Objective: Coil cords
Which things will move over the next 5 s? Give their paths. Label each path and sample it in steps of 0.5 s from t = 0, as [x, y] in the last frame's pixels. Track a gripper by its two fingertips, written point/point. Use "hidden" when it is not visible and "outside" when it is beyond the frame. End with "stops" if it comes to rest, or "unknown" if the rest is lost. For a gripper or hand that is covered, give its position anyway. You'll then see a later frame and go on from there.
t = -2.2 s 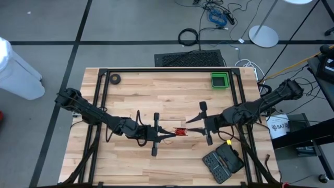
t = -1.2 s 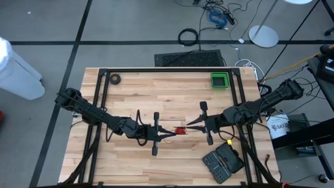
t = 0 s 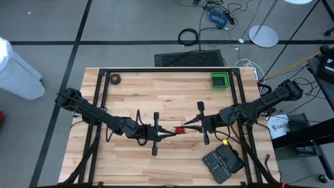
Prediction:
spool of red wire: [180, 131] [180, 130] [182, 128] [184, 126] stops
robot's left gripper: [176, 135]/[176, 135] [176, 134]/[176, 136] [175, 133]/[175, 138] [173, 127]/[174, 132] [174, 128]/[174, 133] [174, 125]/[174, 133] [174, 124]/[175, 132] [175, 123]/[175, 131] [175, 126]/[175, 129] [175, 127]/[175, 128] [174, 124]/[174, 124]
robot's right gripper: [184, 126]/[183, 124] [183, 125]/[183, 125] [186, 122]/[186, 122] [190, 121]/[190, 121] stops

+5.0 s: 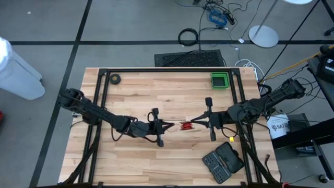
spool of red wire: [186, 126] [186, 126] [185, 120] [185, 115] [185, 113] [185, 113] [188, 114] [190, 114] stops
robot's left gripper: [174, 124]/[174, 124] [171, 126]/[171, 127] [172, 130]/[172, 130] [174, 133]/[174, 133] [180, 136]/[180, 136] [181, 134]/[181, 134] [179, 125]/[179, 125] [174, 120]/[174, 120] [168, 117]/[168, 117] [163, 117]/[163, 117] [151, 113]/[151, 113]
robot's right gripper: [191, 121]/[191, 121] [191, 121]/[191, 121] [191, 115]/[191, 115] [190, 111]/[190, 111] [191, 110]/[191, 110] [191, 110]/[191, 110] [192, 112]/[192, 112] [197, 112]/[197, 112] stops

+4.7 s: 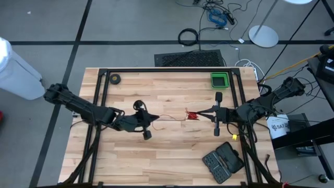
robot's left gripper: [159, 116]/[159, 116] [148, 114]/[148, 114] [146, 121]/[146, 121] [146, 125]/[146, 125] [155, 131]/[155, 131] [164, 135]/[164, 135] [164, 133]/[164, 133] [160, 132]/[160, 132] [158, 135]/[158, 140] [161, 119]/[162, 124] [164, 118]/[165, 124]

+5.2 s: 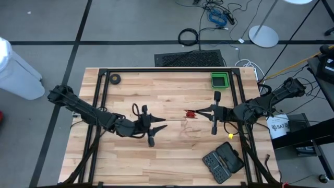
robot's left gripper: [167, 120]/[168, 126] [174, 119]/[176, 128] [178, 118]/[181, 128] [180, 118]/[182, 128] [180, 118]/[183, 128] [180, 118]/[183, 127] [181, 120]/[183, 129] [182, 118]/[184, 128] [182, 119]/[184, 128] [183, 121]/[184, 128] [183, 121]/[184, 128]

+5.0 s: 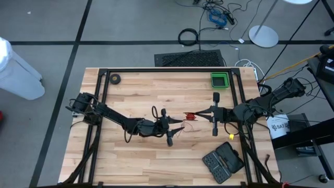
robot's left gripper: [183, 121]/[184, 128] [183, 122]/[184, 128] [184, 122]/[185, 127] [184, 124]/[184, 125] [183, 125]/[183, 125] [177, 123]/[177, 123] [175, 123]/[175, 123] [174, 125]/[174, 125] [175, 127]/[175, 127] [176, 129]/[176, 129] [184, 134]/[184, 134]

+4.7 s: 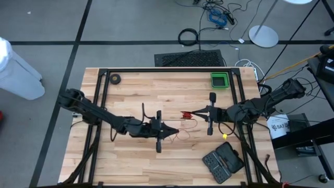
spool of red wire: [187, 115] [187, 115] [187, 115] [187, 115] [189, 116] [189, 116] [189, 116] [188, 116] [186, 116] [183, 114] [182, 111]
robot's left gripper: [179, 131]/[179, 131] [186, 133]/[186, 133] [185, 130]/[185, 130] [180, 125]/[180, 125] [176, 122]/[176, 122] [162, 114]/[162, 114] [156, 114]/[156, 114] [159, 121]/[159, 121] [156, 128]/[156, 128] [157, 137]/[157, 137] [162, 145]/[162, 145]
robot's right gripper: [192, 113]/[192, 113] [192, 113]/[192, 113] [192, 113]/[192, 113] [193, 112]/[193, 112] [194, 113]/[194, 113] [194, 113]/[194, 113] [194, 113]/[194, 113] [194, 113]/[194, 113] [191, 115]/[191, 115] [187, 111]/[187, 111] [186, 108]/[186, 108]

